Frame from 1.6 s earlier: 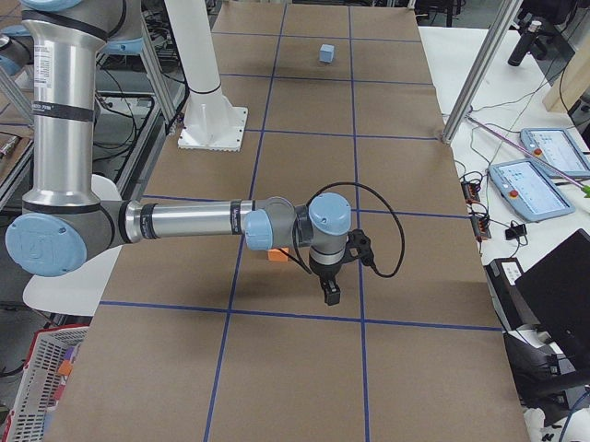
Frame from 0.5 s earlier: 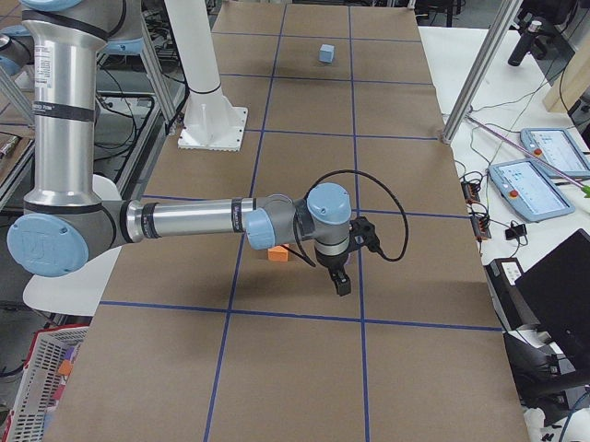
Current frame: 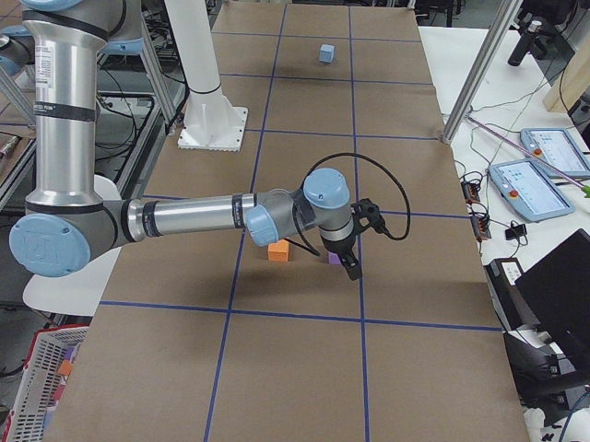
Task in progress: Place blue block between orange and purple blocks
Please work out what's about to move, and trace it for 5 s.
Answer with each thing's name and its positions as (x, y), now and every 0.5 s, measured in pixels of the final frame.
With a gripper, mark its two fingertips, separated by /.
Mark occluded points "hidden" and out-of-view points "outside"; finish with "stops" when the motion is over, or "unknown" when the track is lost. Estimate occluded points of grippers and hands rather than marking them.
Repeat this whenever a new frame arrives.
light blue block: (326, 53) (326, 53) (326, 53) (326, 53) (326, 53) (332, 57) (336, 68) (329, 94) (322, 119) (321, 125) (321, 126)
robot's left gripper: outside (344, 14)/(338, 20) (335, 37)/(331, 44) (328, 49)/(323, 58) (326, 52)/(322, 59) (328, 55)/(325, 61) (340, 66)/(338, 71) (328, 96)/(327, 102) (319, 119)/(318, 126) (319, 119)/(319, 130) (326, 105)/(326, 118)
robot's right gripper: (337, 249)/(353, 276) (337, 249)/(352, 276) (335, 250)/(351, 277) (335, 251)/(350, 278) (334, 251)/(350, 278) (335, 251)/(350, 278) (335, 252)/(350, 278) (334, 252)/(350, 279) (335, 252)/(350, 279) (335, 252)/(350, 279) (341, 234)/(354, 261)

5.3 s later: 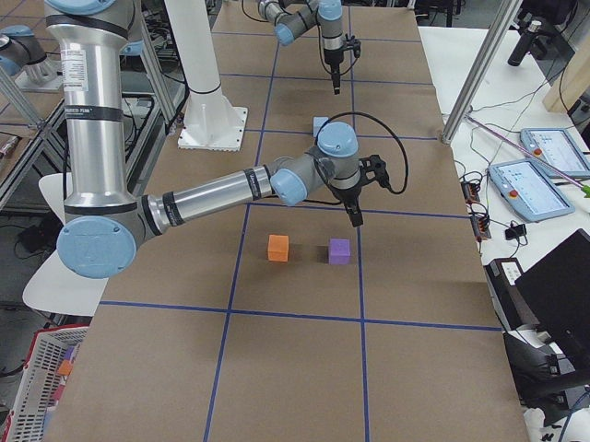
light blue block: (321, 127) (321, 127) (321, 127) (321, 127) (321, 127) (321, 127) (324, 126) (329, 124) (335, 127) (342, 156) (349, 184)
robot's left gripper: (336, 83)/(337, 94) (348, 51)/(350, 63) (351, 26)/(348, 38) outside/(339, 4) outside outside outside outside/(326, 2) outside/(327, 3) stops
robot's right gripper: (346, 197)/(356, 222) (344, 140)/(350, 163) (330, 104)/(332, 122) (325, 100)/(325, 115) (321, 107)/(322, 121) (321, 118)/(322, 131) (320, 123)/(321, 135) (321, 124)/(322, 132) (338, 121)/(338, 129) (357, 137)/(359, 148) (348, 180)/(349, 192)

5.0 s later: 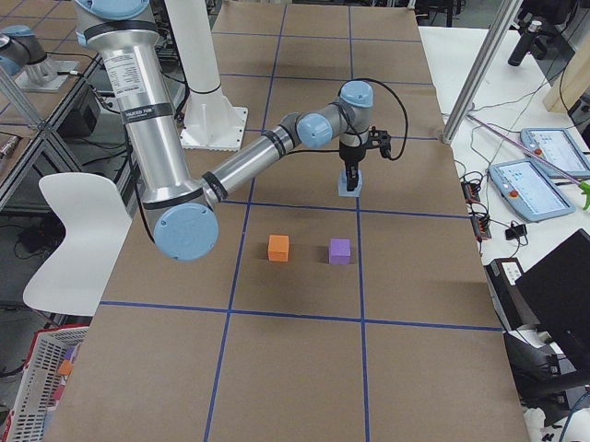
light blue block: (349, 183) (333, 206) (318, 228) (309, 243) (308, 248) (307, 248) (307, 248) (307, 248) (307, 248) (307, 248) hidden
robot's right gripper: (348, 179)/(350, 191) (324, 217)/(325, 230) (312, 229)/(312, 243) (311, 239)/(311, 252) (309, 241)/(309, 254) (310, 232)/(311, 252) (319, 228)/(322, 252) (330, 253)/(337, 281) (320, 273)/(325, 305) (321, 276)/(330, 307) (316, 277)/(327, 309)

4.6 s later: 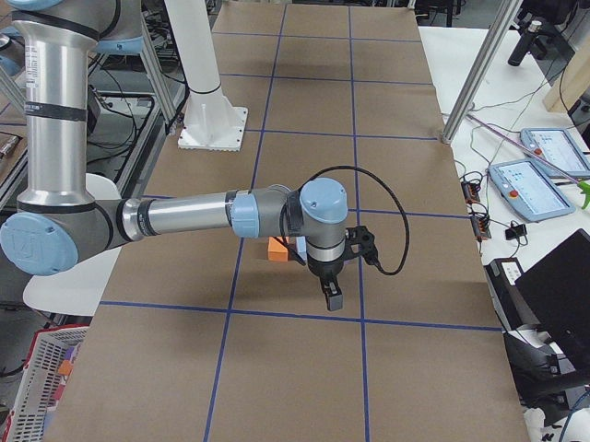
robot's right gripper: (321, 276)/(331, 307) (313, 278)/(324, 309) (305, 281)/(314, 313) stops

